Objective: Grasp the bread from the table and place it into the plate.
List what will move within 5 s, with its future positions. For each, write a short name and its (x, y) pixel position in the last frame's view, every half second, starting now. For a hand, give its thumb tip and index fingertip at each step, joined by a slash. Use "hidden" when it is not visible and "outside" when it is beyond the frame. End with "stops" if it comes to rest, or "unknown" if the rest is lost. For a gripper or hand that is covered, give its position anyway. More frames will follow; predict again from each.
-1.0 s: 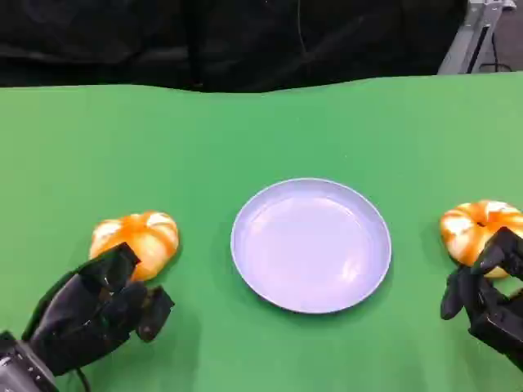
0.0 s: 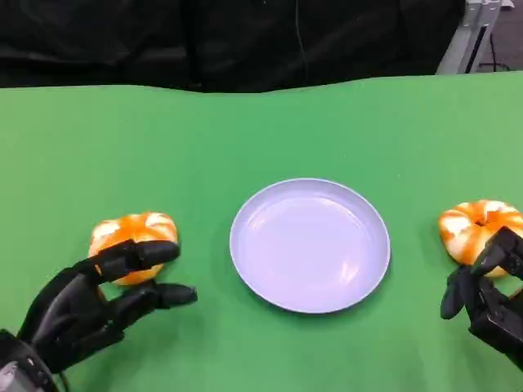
orange striped bread: (134, 247) (134, 247) (134, 247) (134, 247) (134, 247) (134, 247) (137, 243) (162, 226) (219, 201) (272, 210) (302, 237)
left robot hand: (195, 295)/(177, 250) (162, 298)/(162, 214) (146, 297)/(155, 214) (145, 285)/(158, 217) (145, 278)/(157, 217) (145, 275)/(157, 217) (155, 265)/(159, 220) (184, 250)/(179, 206) (234, 228)/(235, 180) (282, 239)/(293, 191) (304, 267)/(327, 216)

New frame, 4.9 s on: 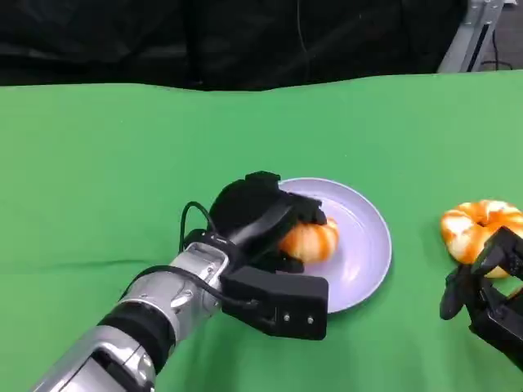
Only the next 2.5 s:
orange striped bread: (297, 237) (318, 235) (313, 252) stops
left robot hand: (302, 267)/(324, 220) (315, 266)/(335, 198) (315, 266)/(333, 177) (246, 290)/(250, 214) (178, 315)/(167, 251) (136, 329)/(117, 274)

